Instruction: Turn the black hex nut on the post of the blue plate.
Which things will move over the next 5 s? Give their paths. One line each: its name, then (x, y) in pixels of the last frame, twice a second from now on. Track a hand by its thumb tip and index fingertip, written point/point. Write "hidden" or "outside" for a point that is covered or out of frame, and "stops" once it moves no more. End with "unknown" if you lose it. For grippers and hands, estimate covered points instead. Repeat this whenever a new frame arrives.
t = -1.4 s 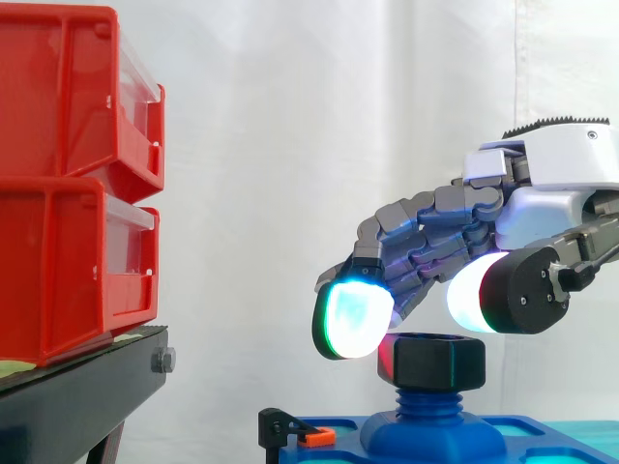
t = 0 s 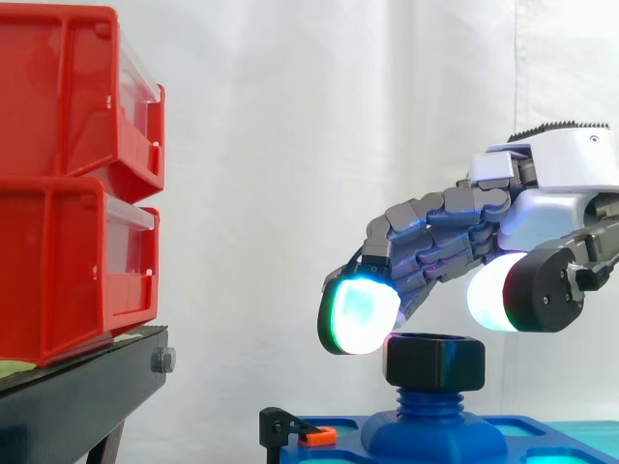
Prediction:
five-fingered robot hand: (472, 300)/(363, 346) (482, 296)/(369, 342) (493, 292)/(375, 338) (504, 289)/(382, 334) (517, 286)/(390, 331) (530, 284)/(398, 330) (540, 284)/(402, 331) (549, 284)/(408, 332) (560, 285)/(419, 332) (574, 284)/(438, 334) (589, 272)/(471, 334)

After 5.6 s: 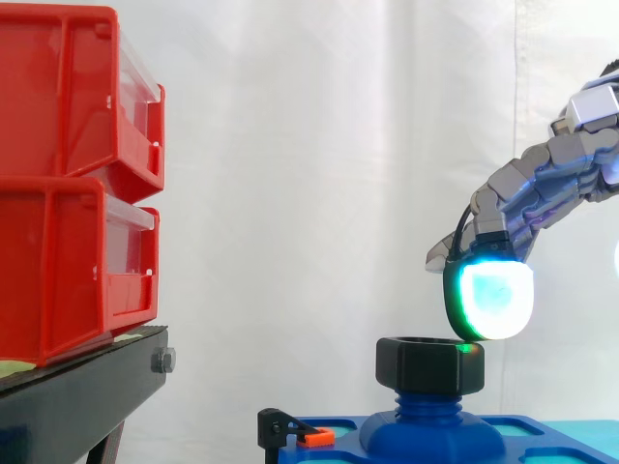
five-fingered robot hand: (617, 262)/(497, 334) (570, 160)/(454, 247) (528, 148)/(390, 216) (490, 244)/(324, 255) (470, 289)/(313, 297) (477, 314)/(337, 344) (485, 318)/(353, 359) (490, 316)/(358, 358) (493, 311)/(360, 355) (492, 301)/(364, 351) (492, 292)/(372, 349)

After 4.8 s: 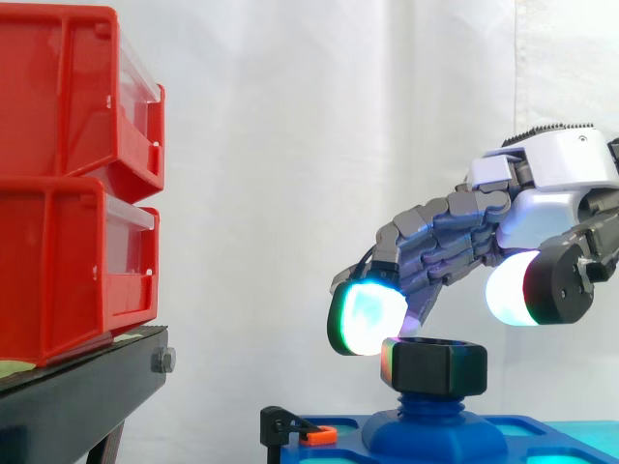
five-fingered robot hand: (490, 295)/(367, 349) (494, 288)/(380, 348) (516, 283)/(390, 341) (545, 263)/(418, 327) (579, 234)/(457, 308) (601, 151)/(479, 239) (554, 123)/(428, 221) (513, 147)/(384, 249) (502, 180)/(372, 275) (474, 224)/(345, 285) (462, 264)/(337, 312)

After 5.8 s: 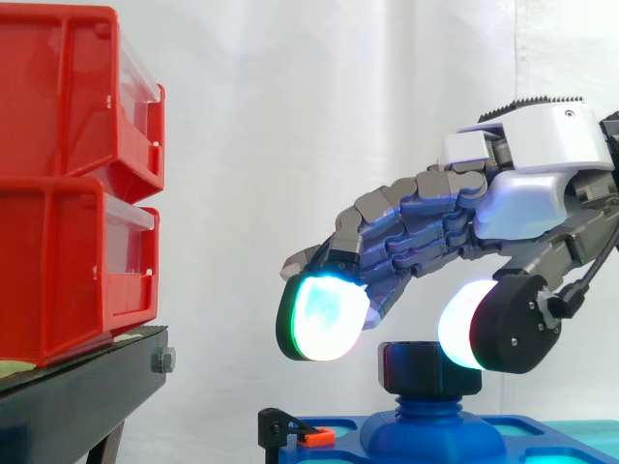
five-fingered robot hand: (443, 329)/(323, 355) (446, 306)/(335, 356) (448, 284)/(347, 358) (455, 271)/(356, 359) (468, 271)/(360, 359) (483, 277)/(362, 361) (507, 284)/(365, 358) (529, 285)/(374, 354) (549, 284)/(385, 351) (568, 283)/(397, 348) (582, 283)/(407, 348)

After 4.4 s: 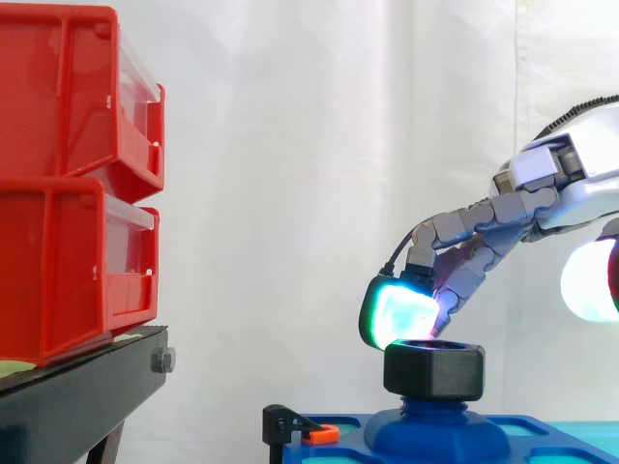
five-fingered robot hand: (565, 283)/(395, 348) (579, 283)/(405, 348) (600, 265)/(420, 339) (613, 262)/(431, 339) (617, 254)/(434, 319) (580, 224)/(403, 266) (520, 211)/(358, 245) (494, 264)/(328, 288) (468, 319)/(308, 339) (471, 325)/(333, 362) (472, 312)/(357, 373)

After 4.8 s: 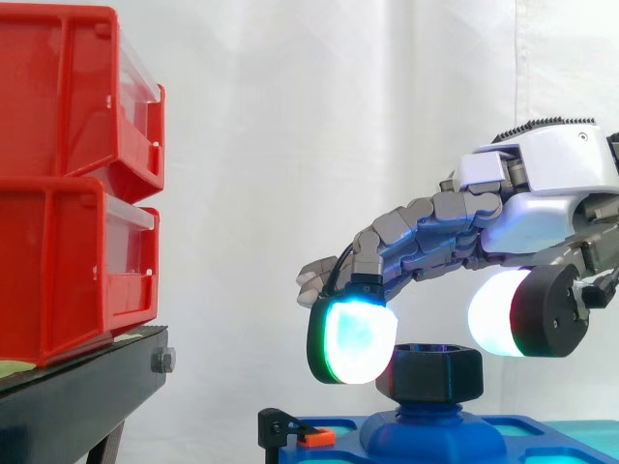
five-fingered robot hand: (473, 315)/(357, 377) (471, 308)/(357, 367) (469, 302)/(360, 357) (470, 298)/(364, 352) (473, 299)/(367, 352) (484, 308)/(369, 356) (489, 315)/(370, 360) (501, 312)/(380, 355) (520, 301)/(404, 349) (537, 275)/(428, 332) (531, 202)/(422, 275)

